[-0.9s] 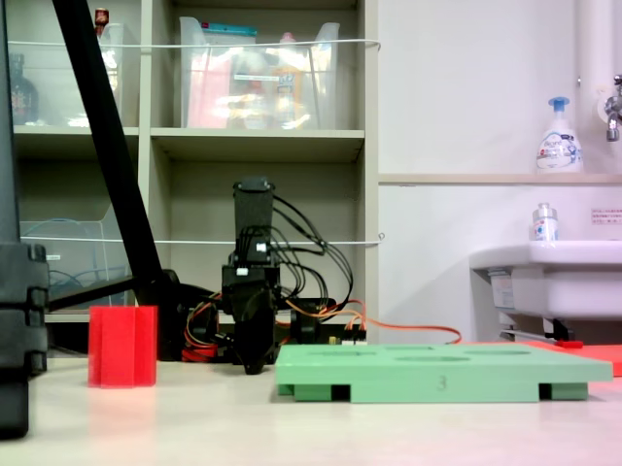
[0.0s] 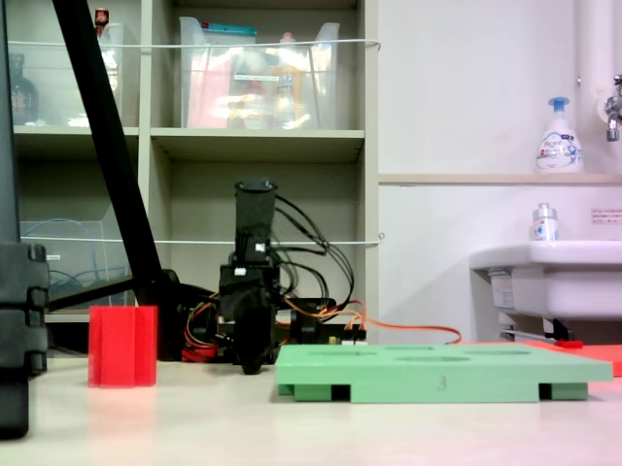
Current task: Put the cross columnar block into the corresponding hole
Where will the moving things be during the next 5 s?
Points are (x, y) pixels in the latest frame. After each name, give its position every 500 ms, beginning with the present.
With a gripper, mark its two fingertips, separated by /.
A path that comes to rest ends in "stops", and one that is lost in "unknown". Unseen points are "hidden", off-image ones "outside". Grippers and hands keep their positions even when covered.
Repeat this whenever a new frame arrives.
red cross-shaped block: (122, 347) (122, 347) (122, 347) (122, 347) (122, 347) (122, 347) (128, 345) (129, 345) (147, 329) (205, 289) (289, 290)
black robot gripper: (248, 370)/(255, 371) (209, 338)/(244, 356) (169, 306)/(231, 339) (123, 272)/(207, 313) (84, 291)/(182, 333) (72, 318)/(168, 355) (83, 323)/(169, 346) (86, 324)/(169, 344) (113, 305)/(190, 322) (175, 267)/(251, 276) (257, 269)/(333, 277)

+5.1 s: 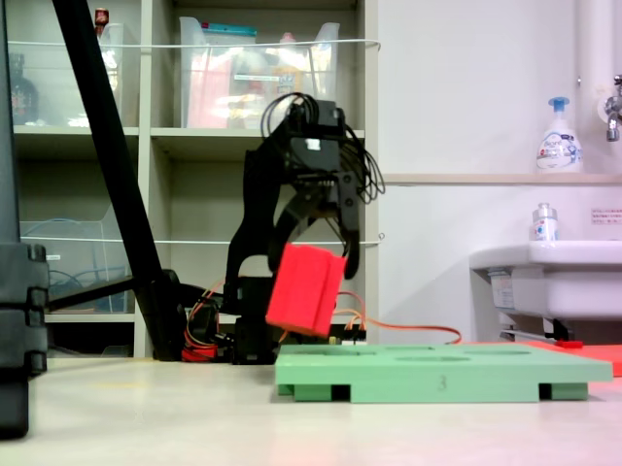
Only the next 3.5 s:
red cross-shaped block: (306, 290) (335, 308) (342, 313) (350, 322) (350, 332) (342, 347) stops
black robot gripper: (273, 269)/(349, 278) (301, 286)/(377, 294) (307, 292)/(386, 299) (317, 301)/(393, 310) (311, 313)/(391, 326) (291, 256)/(397, 282) (208, 127)/(277, 181) (230, 280)/(255, 301)

